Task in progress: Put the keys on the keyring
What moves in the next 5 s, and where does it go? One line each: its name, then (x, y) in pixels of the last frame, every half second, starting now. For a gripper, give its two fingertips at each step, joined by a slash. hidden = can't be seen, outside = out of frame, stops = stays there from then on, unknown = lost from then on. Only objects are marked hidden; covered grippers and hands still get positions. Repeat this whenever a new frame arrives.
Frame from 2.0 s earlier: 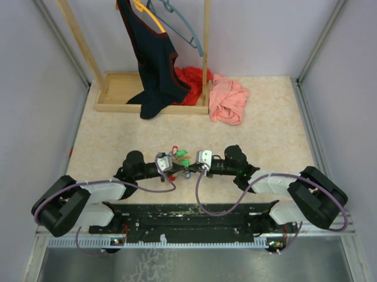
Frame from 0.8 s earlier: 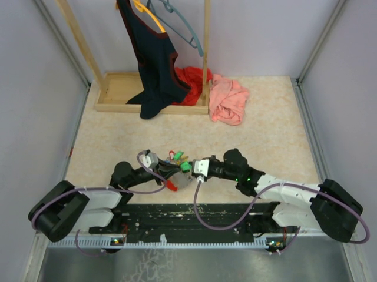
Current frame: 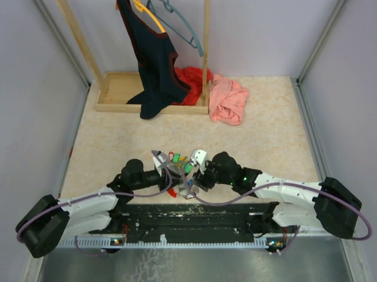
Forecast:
red-handled keyring with tagged keys: (180, 177) (181, 177) (181, 177) (181, 177) (181, 176) (180, 174) (179, 172) (177, 171) stops
robot's right gripper: (193, 182)/(197, 173) (194, 191)/(200, 186) (195, 195)/(198, 192) (193, 193)/(196, 191) (194, 191)/(195, 191) (191, 183)/(191, 183) (191, 178)/(192, 178) (189, 174)/(189, 174) stops

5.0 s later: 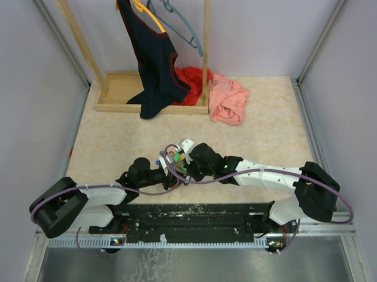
robot's right gripper: (188, 173)/(188, 173) (187, 173)/(187, 173) (186, 173)/(187, 173) (190, 171)/(190, 171) (196, 174)/(198, 172) (193, 175)/(197, 167) (189, 179)/(192, 170) (188, 179)/(189, 173) (188, 180)/(189, 175) (187, 179)/(187, 177) (188, 176)/(188, 176)

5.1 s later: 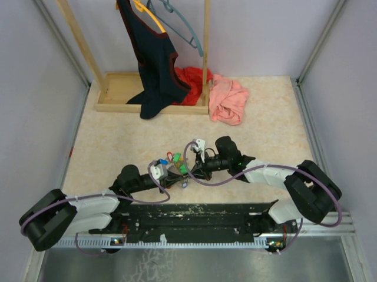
robot's right gripper: (188, 176)/(188, 175) (189, 172)/(189, 172) (188, 172)/(188, 171) (189, 172)/(189, 172) (190, 172)/(190, 172) (191, 173)/(192, 172) (194, 173)/(194, 173) (192, 174)/(194, 166) (191, 179)/(191, 173) (189, 177)/(188, 176) (188, 178)/(188, 178)

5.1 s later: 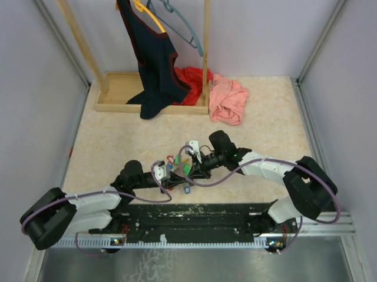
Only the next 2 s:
robot's left gripper: (187, 181)/(187, 181) (187, 176)/(187, 176) (191, 155)/(192, 157) (151, 141)/(167, 146) (125, 147)/(143, 146)
robot's right gripper: (187, 178)/(187, 178) (189, 170)/(191, 165) (215, 150)/(232, 142) (236, 147)/(256, 147) (242, 147)/(263, 149)

